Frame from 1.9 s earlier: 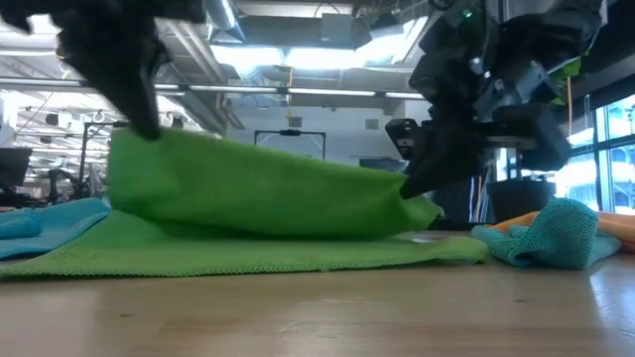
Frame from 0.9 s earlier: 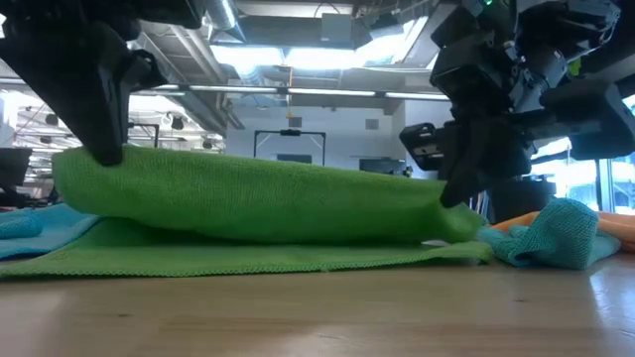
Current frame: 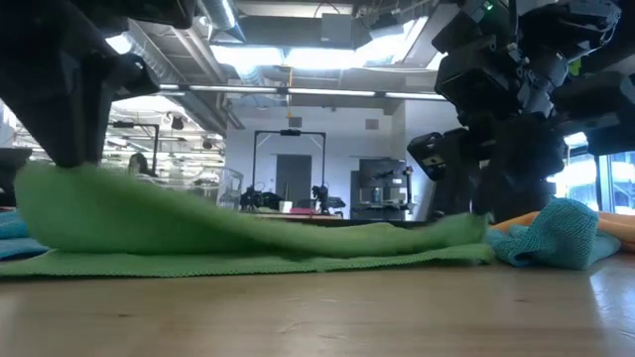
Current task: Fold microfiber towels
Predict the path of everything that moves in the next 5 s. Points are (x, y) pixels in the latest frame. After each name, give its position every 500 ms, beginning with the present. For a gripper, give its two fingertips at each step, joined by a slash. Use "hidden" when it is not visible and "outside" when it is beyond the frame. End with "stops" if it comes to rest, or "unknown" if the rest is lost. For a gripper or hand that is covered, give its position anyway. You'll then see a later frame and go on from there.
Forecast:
green microfiber towel: (223, 236) (223, 243) (224, 245) (230, 245) (246, 244) (261, 243) (278, 243) (286, 242) (295, 241) stops
robot's left gripper: (89, 170)/(74, 166) (99, 168)/(77, 163) (182, 172)/(174, 175) (193, 208)/(187, 213) (147, 238)/(141, 244) (140, 230)/(134, 237) (118, 203)/(114, 210) (25, 213)/(24, 222) (68, 156)/(69, 161) (168, 132)/(172, 135) (228, 160)/(232, 163)
robot's right gripper: (480, 203)/(453, 205) (484, 205)/(454, 208) (412, 159)/(392, 160) (347, 216)/(339, 211) (363, 246)/(355, 241) (370, 253)/(364, 247) (378, 257)/(372, 252) (377, 256)/(372, 251) (374, 240)/(370, 236) (352, 207)/(347, 204) (328, 175)/(322, 174)

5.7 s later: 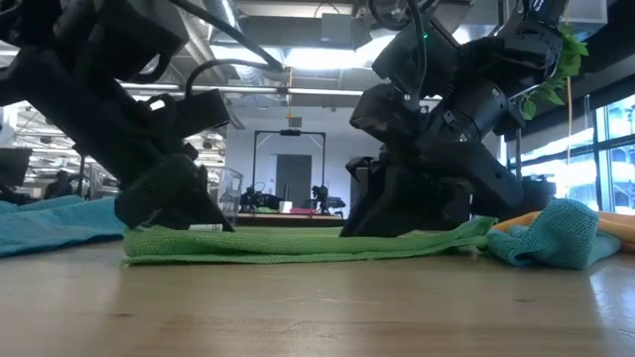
green microfiber towel: (300, 243) (279, 243) (258, 242) (248, 244) (250, 247) stops
robot's left gripper: (230, 241)/(232, 246) (220, 244)/(220, 250) (197, 244)/(201, 248) (178, 244)/(181, 247) (219, 235)/(223, 238) (230, 247)/(235, 248) (255, 231)/(262, 231) (205, 169)/(205, 173) (170, 244)/(172, 248) (198, 221)/(200, 221) (167, 185)/(160, 193)
robot's right gripper: (356, 246)/(346, 242) (316, 192)/(307, 191) (326, 234)/(319, 229) (336, 242)/(332, 235) (357, 216)/(355, 208) (364, 240)/(365, 235) (344, 230)/(343, 224) (326, 193)/(322, 191) (332, 212)/(332, 207) (372, 198)/(360, 199) (384, 170)/(343, 152)

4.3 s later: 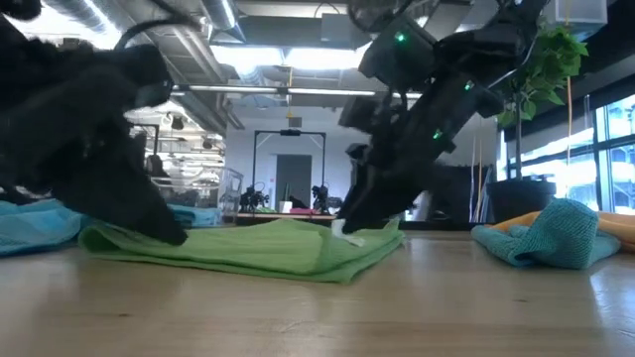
green microfiber towel: (252, 249) (252, 249) (252, 249) (252, 249) (252, 249) (252, 250) (252, 250) (255, 251) (280, 255) (315, 260) (350, 265)
robot's left gripper: (180, 240)/(184, 240) (172, 204)/(165, 212) (174, 179)/(168, 187) (174, 177)/(169, 184) (174, 177)/(169, 184) (174, 178)/(169, 185) (159, 198)/(150, 207) (119, 166)/(97, 183) (115, 174)/(92, 193) (226, 154)/(208, 170) (200, 204)/(171, 225)
robot's right gripper: (344, 225)/(338, 220) (391, 194)/(368, 188) (388, 217)/(325, 181) (381, 240)/(328, 206) (365, 281)/(314, 247) (370, 291)/(363, 287) (370, 291)/(369, 290) (403, 311)/(397, 307) (510, 331)/(501, 328) outside outside

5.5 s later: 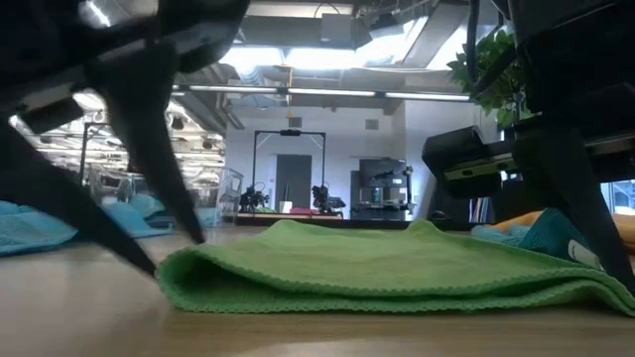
green microfiber towel: (385, 271) (386, 271) (395, 272) (396, 261) (399, 222) (365, 198) (355, 211) (346, 219) (341, 224) (350, 228) (367, 233)
robot's left gripper: (200, 246)/(167, 272) (223, 265)/(175, 302) (225, 279)/(192, 311) (200, 294)/(198, 296) (276, 144)/(276, 145) (271, 139)/(271, 139) (266, 175)/(266, 175) (262, 188)/(262, 188) (259, 198)/(259, 198) (263, 197)/(263, 200) (263, 194)/(263, 205)
robot's right gripper: outside outside outside outside (585, 187)/(581, 187) (461, 158)/(460, 157) (419, 167)/(418, 165) (401, 185)/(400, 184) (391, 205)/(390, 204) (393, 206)/(392, 205) (401, 214)/(400, 213)

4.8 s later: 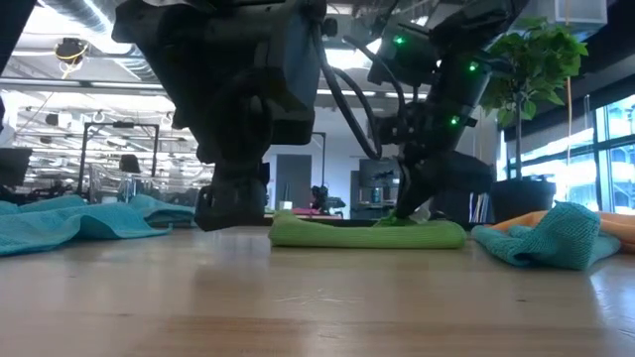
green microfiber towel: (367, 233) (367, 233) (367, 233) (367, 233) (367, 233) (367, 233) (367, 233) (363, 233) (347, 223) (338, 216) (329, 208)
robot's left gripper: (263, 194)/(263, 204) (261, 192)/(260, 204) (253, 192)/(252, 204) (224, 183)/(223, 196) (282, 189)/(280, 203) (319, 236)/(313, 249) (317, 240)/(313, 251) (309, 244)/(309, 244) (302, 201)/(302, 201) (313, 169)/(313, 169) (309, 154)/(309, 154)
robot's right gripper: (402, 213)/(401, 212) (397, 210)/(394, 205) (399, 204)/(394, 192) (396, 204)/(388, 196) (416, 225)/(399, 210) (484, 219)/(462, 206) (479, 213)/(459, 200) (481, 214)/(461, 201) (443, 198)/(422, 186) (415, 207)/(400, 191) (392, 196)/(383, 179)

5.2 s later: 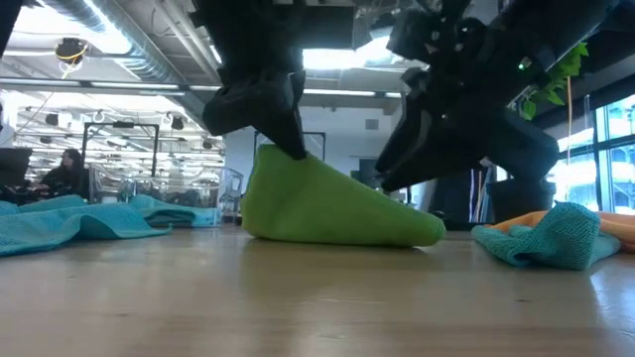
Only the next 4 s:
green microfiber towel: (325, 205) (290, 180) (223, 158) (189, 165) (175, 169) (163, 166) (156, 165) (156, 174) (162, 191)
robot's left gripper: (300, 156)/(300, 156) (266, 126)/(266, 126) (219, 82)/(219, 82) (190, 113)/(190, 113) (176, 116)/(176, 116) (170, 126)/(170, 126) (172, 139)/(172, 139) (170, 157)/(170, 157) (166, 161)/(168, 163)
robot's right gripper: (387, 181)/(380, 164) (398, 174)/(387, 155) (434, 172)/(423, 148) (453, 166)/(444, 141) (453, 164)/(444, 139) (452, 163)/(444, 138) (452, 163)/(444, 138) (446, 169)/(438, 144) (441, 173)/(434, 149)

